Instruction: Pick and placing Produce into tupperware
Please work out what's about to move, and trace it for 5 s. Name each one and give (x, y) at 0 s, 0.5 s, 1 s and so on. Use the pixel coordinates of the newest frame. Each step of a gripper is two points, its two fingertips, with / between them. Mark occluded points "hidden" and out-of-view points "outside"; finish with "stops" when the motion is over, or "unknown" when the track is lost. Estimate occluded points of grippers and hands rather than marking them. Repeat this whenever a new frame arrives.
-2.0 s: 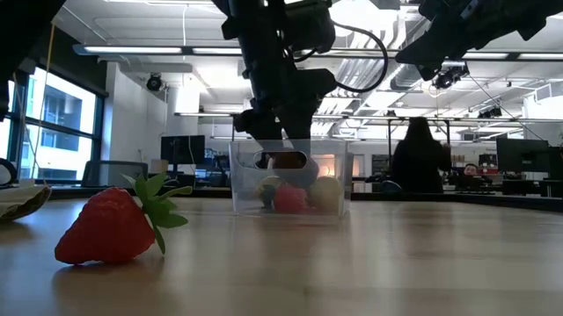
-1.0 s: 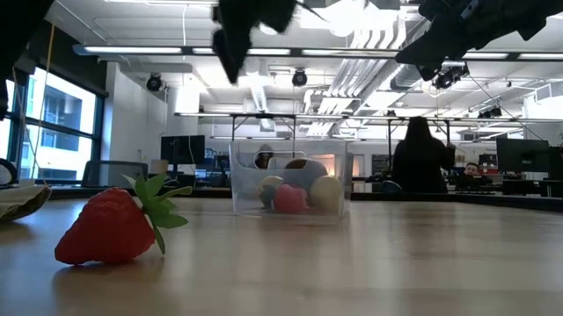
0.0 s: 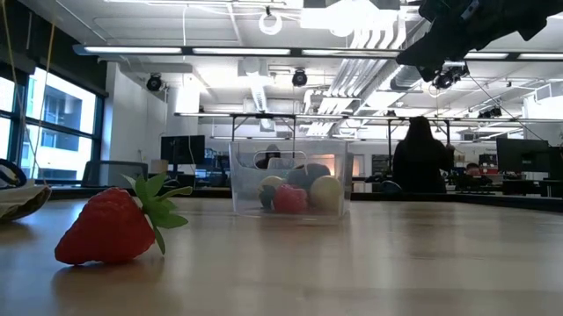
red strawberry with green leaves: (117, 223) (117, 223) (117, 223) (117, 223) (117, 223) (117, 223) (117, 223) (117, 223) (119, 221) (134, 195) (220, 30)
robot's left gripper: (132, 12)/(124, 6) (112, 10)/(111, 9) (114, 70)/(113, 68) (123, 134)/(106, 118) (114, 189)/(110, 185) (120, 201)/(112, 207) (144, 234)/(140, 249) (150, 230)/(143, 244) (153, 229)/(147, 240) (160, 221)/(157, 229) (243, 23)/(253, 8)

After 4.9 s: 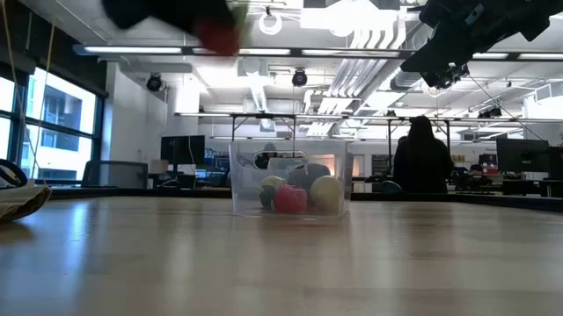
red strawberry with green leaves: (220, 30) hidden (291, 75) (291, 146) (290, 154) (285, 165) (276, 179) (267, 193) (264, 199) stops
robot's left gripper: (226, 71)/(234, 58) outside (292, 76)/(291, 74) (291, 144)/(287, 144) (293, 152)/(290, 152) (294, 164)/(289, 166) (293, 168)/(286, 170) (295, 156)/(288, 155) (286, 101)/(278, 92) (252, 98)/(250, 95) (239, 103)/(239, 100)

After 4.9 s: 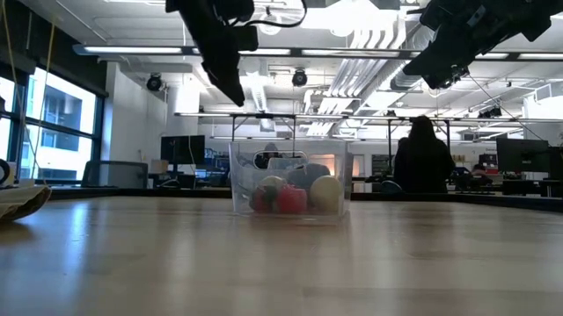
robot's left gripper: (239, 103)/(240, 100) (246, 92)/(245, 88) (209, 48)/(208, 47) (175, 57)/(175, 57) (153, 45)/(153, 45) (149, 41)/(149, 41) (151, 70)/(151, 70) (151, 79)/(151, 79) stops
robot's right gripper: (404, 72)/(404, 72) (404, 72)/(404, 72) (404, 72)/(404, 72) (404, 72)/(404, 72) (404, 72)/(404, 72) (404, 72)/(404, 72) (404, 72)/(404, 72) (404, 72)/(404, 72) (386, 43)/(386, 43) outside outside

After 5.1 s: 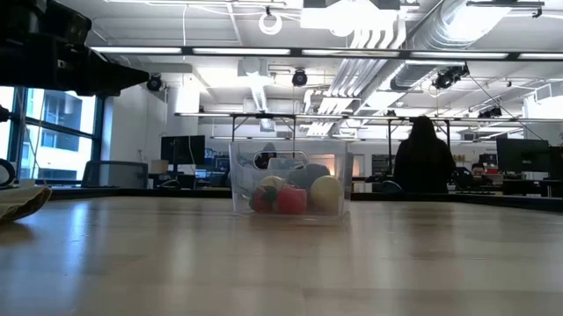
robot's right gripper: outside outside outside outside (453, 3)/(453, 3) (433, 81)/(433, 81) stops

